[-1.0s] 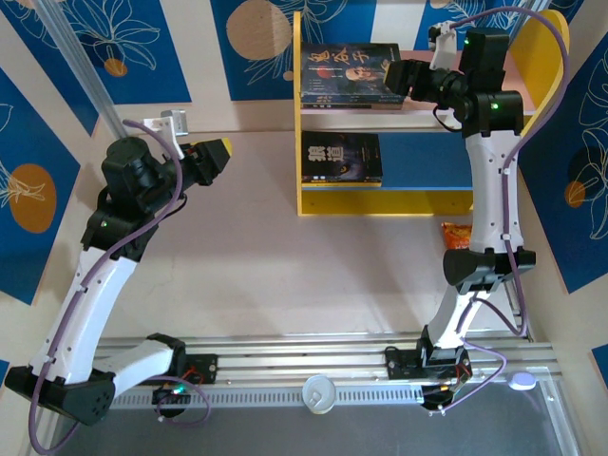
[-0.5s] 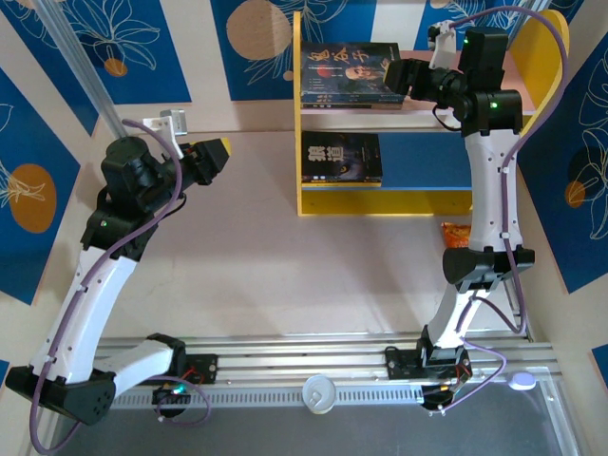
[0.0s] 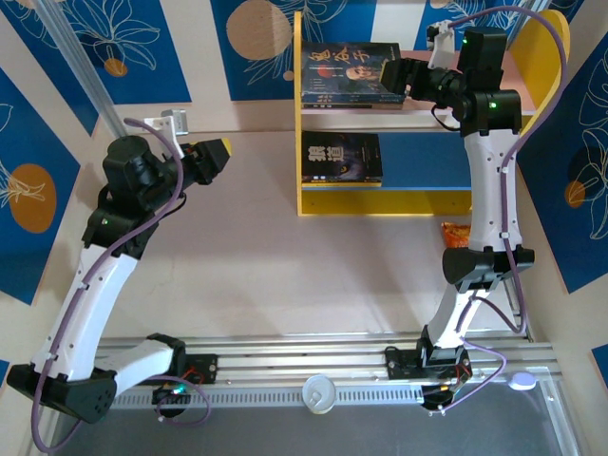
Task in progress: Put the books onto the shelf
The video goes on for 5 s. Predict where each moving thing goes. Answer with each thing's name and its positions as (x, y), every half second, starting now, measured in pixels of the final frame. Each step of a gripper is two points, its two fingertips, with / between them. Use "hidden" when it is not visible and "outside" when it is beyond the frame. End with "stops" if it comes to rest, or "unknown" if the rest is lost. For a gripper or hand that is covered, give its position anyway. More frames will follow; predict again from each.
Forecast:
robot's left gripper: (218, 142)/(227, 141) (222, 147)/(233, 146) (222, 146)/(241, 144) (212, 160)/(244, 156) (183, 175)/(221, 171) (159, 207)/(195, 203) (161, 227)/(195, 222) (173, 221)/(206, 219) stops
robot's right gripper: (382, 71)/(403, 74) (405, 75)/(430, 79) (407, 141)/(438, 142) (396, 191)/(429, 195) (394, 209)/(426, 215) (402, 206)/(435, 213) (400, 215)/(433, 220) (399, 219)/(432, 223) (400, 214)/(431, 218) (381, 218)/(409, 216) (381, 213)/(409, 211)

